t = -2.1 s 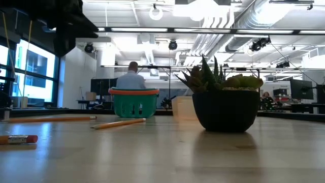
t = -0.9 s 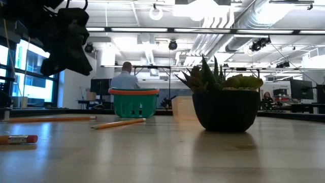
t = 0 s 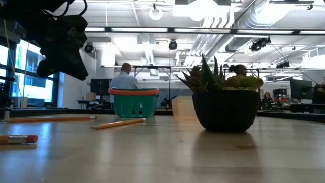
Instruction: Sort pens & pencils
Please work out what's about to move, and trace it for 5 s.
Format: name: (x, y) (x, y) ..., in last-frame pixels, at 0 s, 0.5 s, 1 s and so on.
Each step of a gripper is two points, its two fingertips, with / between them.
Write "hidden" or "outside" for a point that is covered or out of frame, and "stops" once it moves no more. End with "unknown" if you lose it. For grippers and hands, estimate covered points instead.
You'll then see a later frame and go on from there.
robot's left gripper: (85, 79)/(87, 77) (72, 89)/(74, 87) (76, 82)/(78, 81) (77, 91)/(79, 91) (67, 95)/(69, 95) (67, 99)/(69, 99) (67, 106)/(68, 106) (72, 106)/(74, 106) stops
robot's right gripper: outside (294, 13)/(291, 24) (301, 20)/(297, 31) outside outside outside outside outside outside outside outside

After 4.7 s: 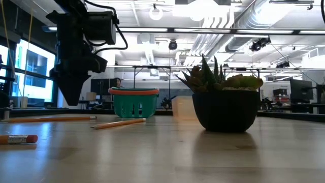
orange pencil: (49, 119) (49, 119) (49, 119) (49, 119) (49, 119) (49, 119) (49, 119) (49, 119) (50, 119) (51, 119) (56, 113)
robot's left gripper: (72, 106)/(75, 106) (70, 107)/(74, 107) (67, 113)/(71, 114) (66, 113)/(70, 114) (63, 117)/(66, 119) (62, 117)/(65, 119) (63, 118)/(67, 120) (58, 121)/(61, 123) (59, 122)/(62, 124) (59, 123)/(59, 123) (69, 115)/(69, 115)

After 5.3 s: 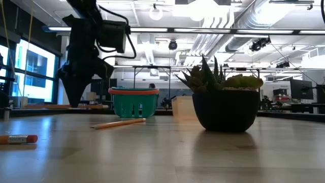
orange pencil: (64, 107) (75, 90) (90, 77) (106, 67) (122, 63) (133, 65) (138, 73) (138, 81) (137, 84) (136, 85) hidden
robot's left gripper: (74, 108)/(74, 108) (85, 93)/(85, 93) (99, 79)/(99, 79) (115, 67)/(115, 67) (127, 63)/(127, 63) (136, 63)/(136, 63) (140, 73)/(140, 73) (139, 82)/(139, 82) (136, 85)/(136, 85) (135, 85)/(136, 85) (134, 86)/(136, 85)

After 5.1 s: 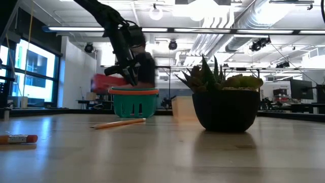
robot's left gripper: (134, 86)/(136, 85) (132, 87)/(135, 86) (137, 83)/(140, 82) (137, 70)/(141, 68) (137, 65)/(141, 63) (124, 86)/(129, 84) (121, 100)/(128, 97) (123, 111)/(129, 109) (120, 121)/(127, 119) (123, 121)/(129, 119) (123, 121)/(130, 119)

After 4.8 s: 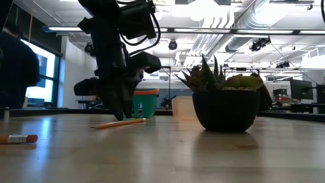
orange pencil: (119, 124) (119, 124) (120, 124) (120, 124) (118, 124) (116, 123) (115, 123) (116, 122) (116, 121) (115, 121) (119, 113)
robot's left gripper: (123, 121)/(130, 119) (124, 121)/(130, 119) (124, 125)/(130, 123) (122, 125)/(128, 124) (118, 126)/(124, 125) (120, 126)/(121, 126) (121, 126)/(121, 126) (123, 121)/(123, 121) (124, 121)/(124, 121) (118, 122)/(118, 122) (125, 115)/(125, 115)

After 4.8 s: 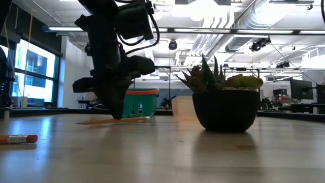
orange pencil: (114, 120) (128, 101) (135, 84) (137, 71) (137, 67) (137, 67) (138, 73) (140, 83) (141, 88) hidden hidden
robot's left gripper: (119, 120)/(119, 120) (134, 101)/(134, 101) (140, 83)/(140, 83) (139, 71)/(139, 71) (137, 64)/(137, 64) (140, 66)/(140, 66) (138, 69)/(138, 69) (140, 83)/(140, 83) (141, 86)/(141, 86) (141, 79)/(141, 79) (134, 55)/(134, 55)

